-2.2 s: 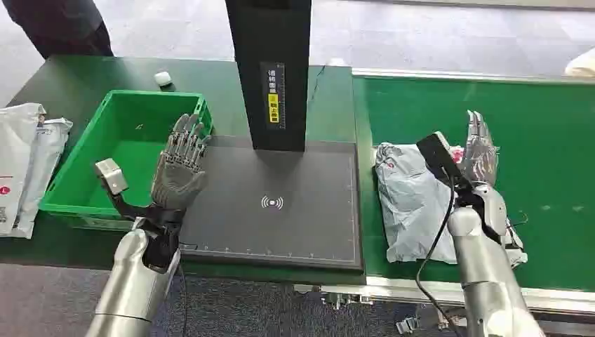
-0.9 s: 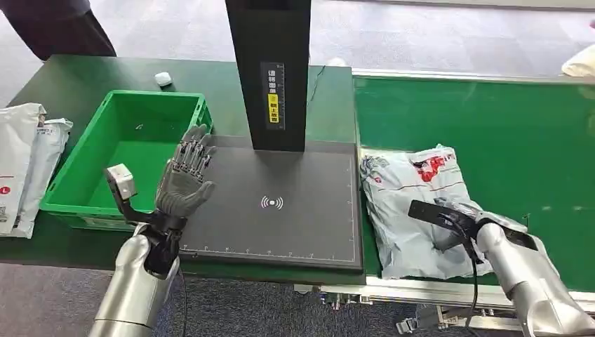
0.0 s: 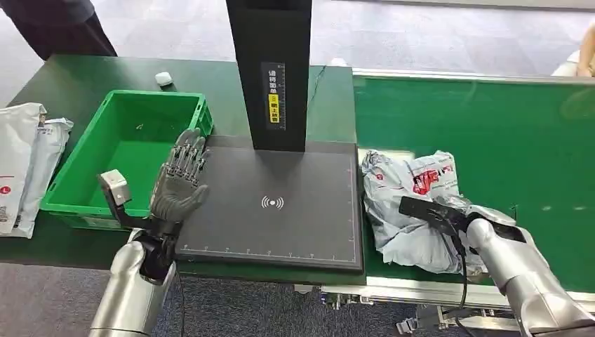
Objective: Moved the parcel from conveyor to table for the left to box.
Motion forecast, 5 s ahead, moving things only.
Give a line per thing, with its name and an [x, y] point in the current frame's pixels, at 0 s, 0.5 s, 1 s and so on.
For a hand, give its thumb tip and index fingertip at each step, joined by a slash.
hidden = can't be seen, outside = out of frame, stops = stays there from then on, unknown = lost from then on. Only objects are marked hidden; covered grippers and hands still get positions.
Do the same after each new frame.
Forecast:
grey parcel with red print: [419, 214] [427, 139] [450, 116] [448, 114] [312, 155] [288, 182] [299, 203] [299, 213] stops
left robot hand: [206, 187]/[203, 137] [199, 193]/[194, 142] [197, 191]/[190, 141] [197, 191]/[190, 139] [198, 179]/[192, 123] [201, 177]/[196, 123] [204, 178]/[201, 128] stops
right robot hand: [429, 219]/[434, 198] [440, 170]/[452, 146] [454, 159]/[472, 138] [452, 158]/[471, 137] [353, 171]/[356, 141] [328, 183]/[324, 156] [327, 195]/[319, 172] [330, 199]/[306, 154] stops

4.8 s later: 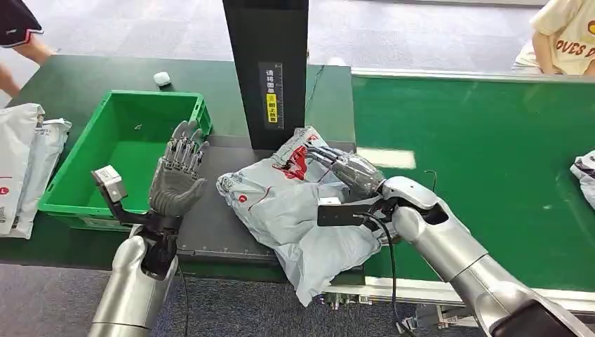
grey parcel with black markings: [589, 180] [587, 182] [585, 185] [583, 187] [581, 190] [579, 192] [578, 195] [576, 198] [573, 200] [571, 202] [567, 204]

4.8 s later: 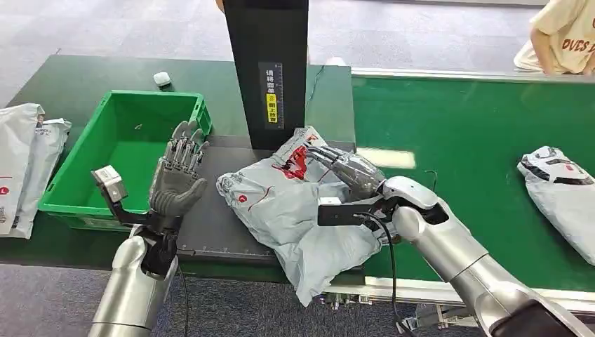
grey parcel with black markings: [569, 203] [565, 205] [561, 205] [556, 205] [552, 205] [548, 205] [543, 205] [538, 205] [551, 197] [574, 183] [592, 177]

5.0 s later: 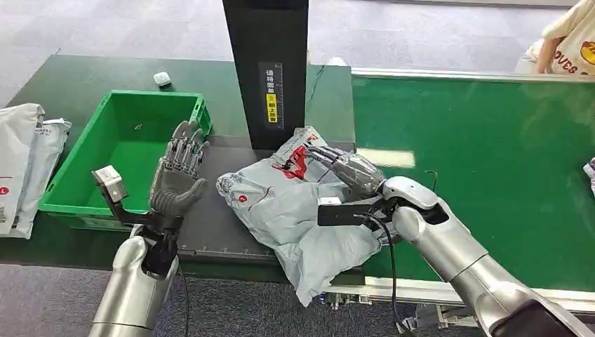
grey parcel with black markings: [592, 177] [591, 184] [590, 188] [589, 191] [588, 194] [586, 197] [585, 200] [583, 203] [581, 205] [577, 207] [573, 208]
human hand on the left: outside outside outside outside outside outside outside outside outside [573, 59]/[571, 73] [579, 81]/[570, 93]

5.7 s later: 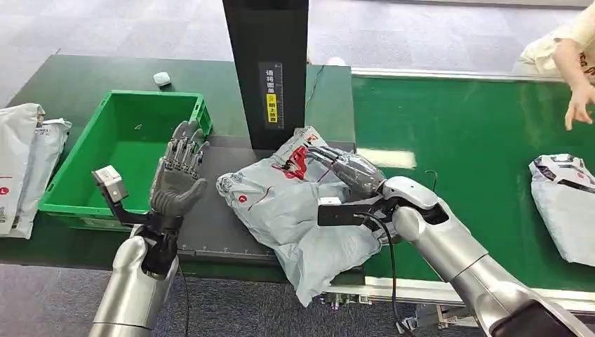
grey parcel with red print: [299, 213] [299, 217] [299, 221] [299, 222] [299, 222] [301, 222] [302, 222] [303, 222] [299, 209] [273, 163] [165, 115]
grey parcel with black markings: [568, 208] [577, 205] [587, 202] [585, 202] [581, 204] [578, 204] [575, 205] [571, 205] [567, 206] [564, 207] [560, 208]
left robot hand: [205, 180]/[202, 130] [201, 178]/[190, 129] [197, 175]/[178, 127] [177, 182]/[161, 130] [153, 191]/[143, 133] [218, 209]/[218, 159] [282, 227]/[293, 184] [318, 237]/[336, 203] [310, 216]/[317, 192] [282, 162]/[273, 132] [176, 113]/[151, 88]
right robot hand: [330, 199]/[306, 153] [324, 200]/[321, 145] [317, 202]/[335, 137] [328, 200]/[355, 133] [343, 196]/[376, 131] [353, 181]/[390, 117] [363, 166]/[405, 103] [371, 151]/[417, 91] [381, 155]/[430, 97] [400, 167]/[454, 108] [408, 174]/[465, 115]

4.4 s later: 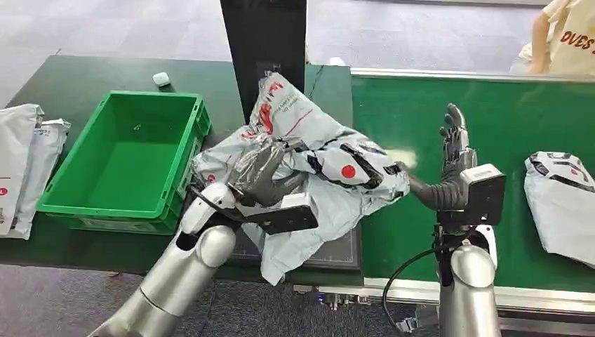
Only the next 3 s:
grey parcel with red print: [297, 176] [181, 112] [101, 130] [79, 141] [91, 148] [96, 154] [96, 154]
grey parcel with black markings: [564, 207] [561, 208] [556, 208] [551, 208] [546, 208] [541, 208] [538, 208]
left robot hand: [305, 174]/[299, 143] [190, 114]/[165, 88] [119, 111]/[95, 92] [105, 114]/[81, 97] [120, 114]/[88, 74] [135, 114]/[92, 57] [149, 120]/[101, 72]
right robot hand: [398, 165]/[451, 105] [411, 176]/[469, 117] [398, 167]/[451, 105] [386, 166]/[434, 103] [382, 168]/[428, 106] [383, 172]/[429, 110] [384, 177]/[429, 115]

